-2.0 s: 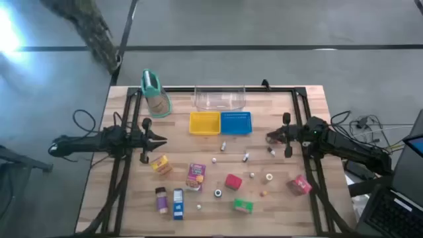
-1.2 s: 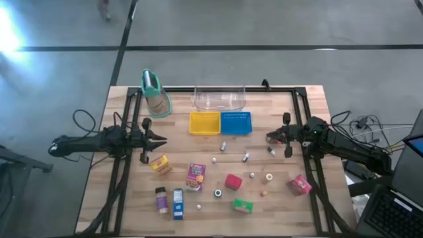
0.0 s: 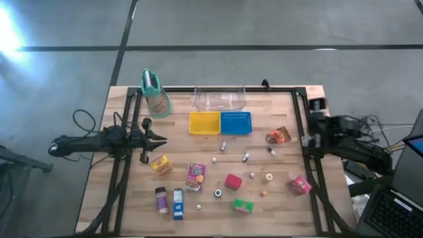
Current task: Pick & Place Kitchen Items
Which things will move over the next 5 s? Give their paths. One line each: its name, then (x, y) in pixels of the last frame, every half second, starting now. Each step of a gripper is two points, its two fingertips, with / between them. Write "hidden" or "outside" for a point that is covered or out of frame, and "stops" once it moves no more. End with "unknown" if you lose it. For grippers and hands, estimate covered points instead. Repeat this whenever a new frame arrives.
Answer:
robot's left gripper: (168, 140)/(168, 143) (168, 140)/(168, 143) (168, 140)/(168, 142) (159, 131)/(159, 134) (166, 137)/(166, 140) (167, 131)/(167, 133) stops
robot's right gripper: (312, 115)/(312, 115) (279, 111)/(279, 111) (257, 140)/(256, 140) (270, 155)/(270, 155) (289, 170)/(289, 170) (303, 183)/(303, 183) (300, 186)/(305, 181) (302, 185)/(311, 177) (301, 187)/(310, 180) stops

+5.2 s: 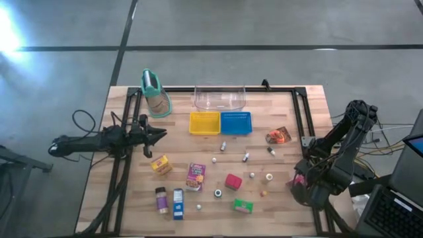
pink carton: (299, 186) (299, 186) (299, 186) (299, 186) (299, 186) (299, 186) (293, 176) (283, 160) (274, 144) (258, 124) (242, 103)
robot's right gripper: (300, 187)/(309, 178) (298, 189)/(308, 180) (296, 189)/(305, 180) (295, 188)/(303, 181) (295, 188)/(302, 182) (296, 188)/(301, 183) (296, 182)/(302, 176) (287, 166)/(292, 162) (275, 147)/(280, 141) (257, 125)/(262, 120) (238, 97)/(243, 93)

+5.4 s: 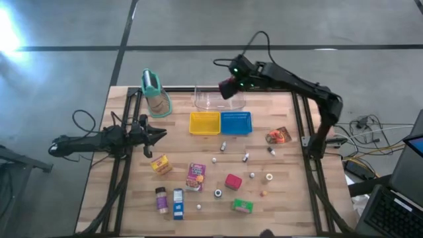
pink carton: (229, 87) (231, 89) (234, 92) (235, 93) (235, 94) (237, 97) stops
robot's right gripper: (227, 87)/(233, 84) (231, 89)/(237, 87) (232, 90)/(238, 89) (231, 93)/(238, 91) (232, 93)/(238, 92) (232, 95)/(239, 94) (233, 98)/(240, 97) (232, 97)/(240, 96) (230, 91)/(238, 90) (232, 85)/(239, 83) (229, 90)/(235, 87)

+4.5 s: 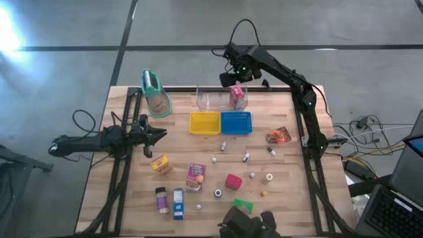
robot's right gripper: (232, 85)/(239, 83) (229, 90)/(235, 87) (228, 112)/(231, 108) (230, 145)/(231, 142) (240, 178)/(240, 174) (246, 203)/(248, 191) (243, 210)/(246, 195) (242, 213)/(246, 196) (242, 212)/(246, 195) (241, 211)/(244, 198) (240, 209)/(242, 197)

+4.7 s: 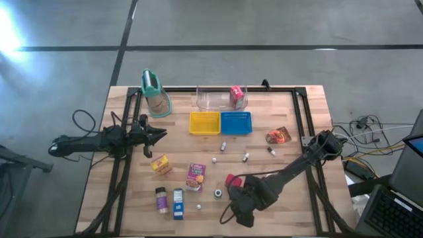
green box: hidden hidden hidden hidden hidden hidden hidden (233, 187) (226, 168) (222, 143) (221, 123)
robot's right gripper: (240, 210)/(243, 197) (240, 209)/(242, 198) (239, 209)/(242, 198) (239, 208)/(241, 199) (239, 208)/(241, 200) (240, 209)/(242, 202) (238, 205)/(240, 197) (234, 192)/(235, 184) (226, 170)/(228, 164) (222, 144)/(225, 140) (219, 124)/(223, 120)

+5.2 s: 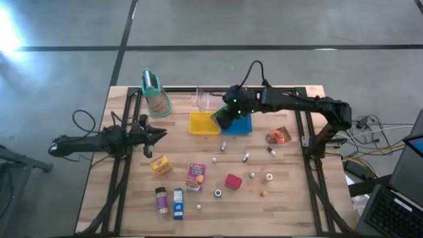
green box: (220, 117) (223, 101) (226, 97) (228, 97) (224, 96) (223, 95) (224, 96) (226, 98) stops
robot's right gripper: (219, 116)/(223, 113) (222, 102)/(226, 100) (223, 98)/(228, 96) (224, 95)/(228, 94) (219, 94)/(224, 92) (218, 93)/(223, 91) (219, 95)/(225, 94) (220, 95)/(226, 93) stops

